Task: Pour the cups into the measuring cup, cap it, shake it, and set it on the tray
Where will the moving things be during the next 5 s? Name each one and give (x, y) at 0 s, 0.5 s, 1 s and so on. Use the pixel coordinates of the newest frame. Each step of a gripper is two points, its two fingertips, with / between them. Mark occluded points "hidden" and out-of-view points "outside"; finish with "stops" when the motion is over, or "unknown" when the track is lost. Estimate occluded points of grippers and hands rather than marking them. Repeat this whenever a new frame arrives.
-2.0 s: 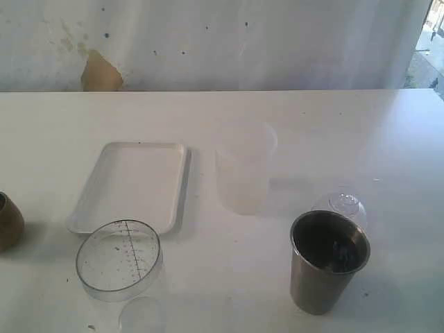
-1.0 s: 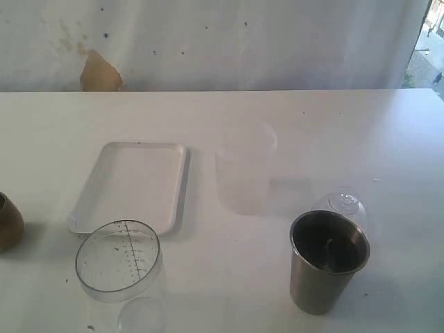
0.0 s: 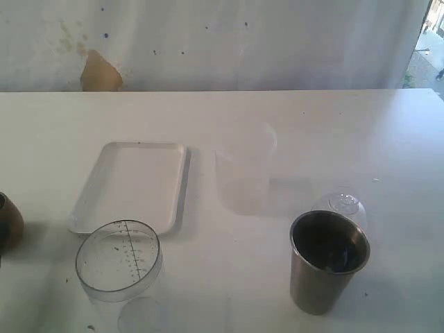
wooden cup: (1, 221) (1, 221) (1, 221) (1, 221) (4, 218) (10, 179) (63, 123) (99, 161) (98, 169) (99, 161) (100, 160)
small brown blocks: hidden hidden hidden hidden hidden (1, 166) (52, 113) (96, 152) (97, 162) stops
gold foil coin: hidden hidden hidden hidden hidden hidden (62, 125) (101, 170) (104, 180) (101, 180) (101, 184)
robot's left gripper: outside/(18, 230) outside/(34, 240) outside/(41, 229) outside/(47, 224) (8, 229)/(51, 223) (16, 188)/(58, 183) (87, 132)/(112, 166) (131, 149)/(138, 204) (134, 143)/(135, 205) (134, 129)/(136, 193) (139, 121)/(142, 188)

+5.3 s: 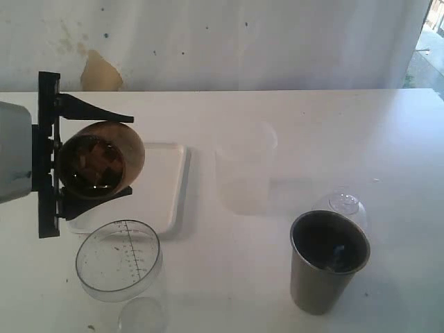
wooden cup: (101, 160) (102, 166) (116, 166) (112, 169) (108, 174) (106, 176) (107, 176) (109, 187) (111, 189) (119, 183) (119, 185)
small brown blocks: (96, 163) (95, 172) (113, 174) (110, 180) (105, 187) (101, 192) (102, 194) (101, 214) (102, 219) (110, 215) (109, 215)
gold foil coin: (101, 186) (101, 195) (120, 194) hidden hidden hidden hidden hidden hidden hidden hidden
robot's left gripper: (140, 121)/(141, 187) (144, 125)/(142, 192) (155, 123)/(153, 186) (152, 125)/(145, 182) (149, 115)/(144, 174) (143, 124)/(138, 177) (145, 127)/(138, 179) (154, 151)/(140, 190) (157, 152)/(144, 183) (157, 135)/(148, 176) (165, 148)/(148, 177)

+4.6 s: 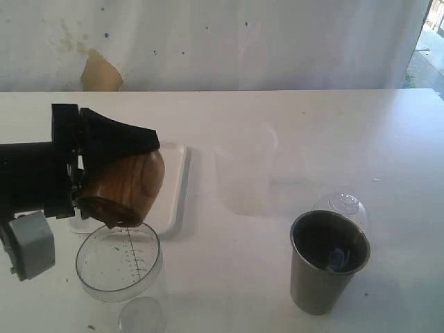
wooden cup: (121, 182) (120, 186) (122, 190) (123, 192) (125, 197) (128, 201) (130, 199) (130, 194) (130, 195) (131, 205) (132, 211)
small brown blocks: (112, 214) (109, 217) (109, 224) (108, 226) (110, 233) (115, 238) (119, 236) (117, 231) (118, 232) (120, 241) (122, 259)
robot's left gripper: (165, 141)/(154, 180) (165, 150)/(147, 176) (170, 156)/(152, 177) (171, 162)/(153, 181) (171, 178)/(151, 191) (178, 177)/(164, 194) (180, 168)/(161, 178) (180, 168)/(161, 178) (181, 170)/(163, 177) (183, 193)/(164, 183) (182, 208)/(164, 180)

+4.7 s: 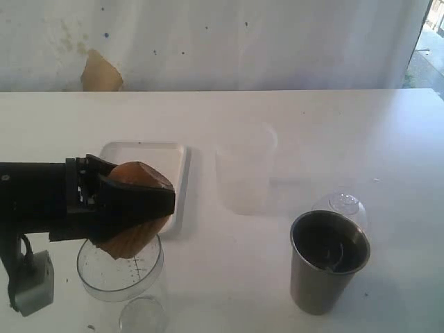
wooden cup: (131, 210) (132, 212) (133, 214) (135, 216) (133, 177) (130, 154) (126, 155) (107, 145) (60, 115) (14, 85) hidden
small brown blocks: (121, 246) (123, 267) (124, 289) (126, 311) stops
robot's left gripper: (183, 203)/(164, 182) (182, 210)/(164, 179) (182, 228)/(168, 191) (182, 221)/(167, 186) (182, 161)/(170, 156) (167, 101)/(173, 156) (157, 107)/(158, 166) (157, 107)/(158, 166) (158, 101)/(165, 166) (13, 92)/(67, 95) outside/(18, 131)

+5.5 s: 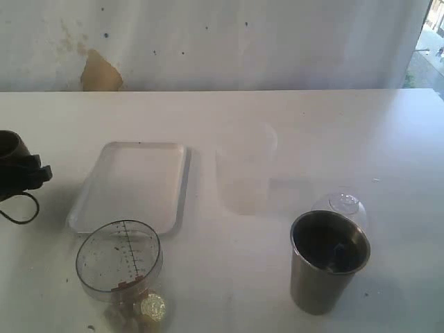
wooden cup: (10, 158) (18, 167) (23, 172) stops
robot's left gripper: (11, 167)/(54, 161) (9, 168)/(64, 163) (4, 155)/(63, 150) outside/(54, 117) outside outside outside outside outside outside outside

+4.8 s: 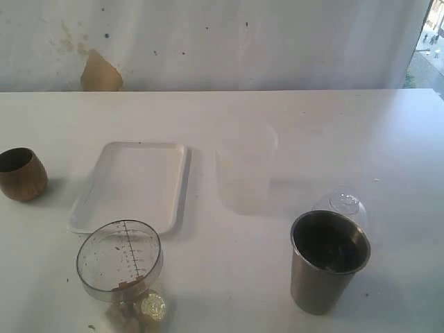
robot's right gripper: outside outside outside outside (374, 205)/outside (308, 267)/(364, 218) (307, 269)/(362, 223) (304, 273)/(358, 226) (297, 280)/(348, 233) (299, 284)/(349, 236) (299, 286)/(350, 237)

